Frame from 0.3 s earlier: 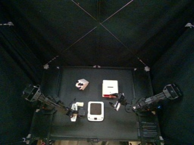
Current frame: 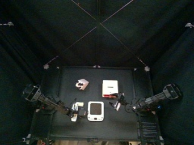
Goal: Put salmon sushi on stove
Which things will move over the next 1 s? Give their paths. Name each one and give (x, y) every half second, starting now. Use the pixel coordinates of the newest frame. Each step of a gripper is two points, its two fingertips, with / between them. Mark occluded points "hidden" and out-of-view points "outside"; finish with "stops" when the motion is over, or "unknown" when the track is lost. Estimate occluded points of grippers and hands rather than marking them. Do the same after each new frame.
salmon sushi: (85, 114) (91, 113) (97, 110)
left gripper: (86, 116)/(86, 111) (92, 115)/(92, 110) (98, 113)/(98, 108)
right gripper: (109, 102)/(110, 95) (110, 102)/(111, 94) (113, 101)/(113, 94)

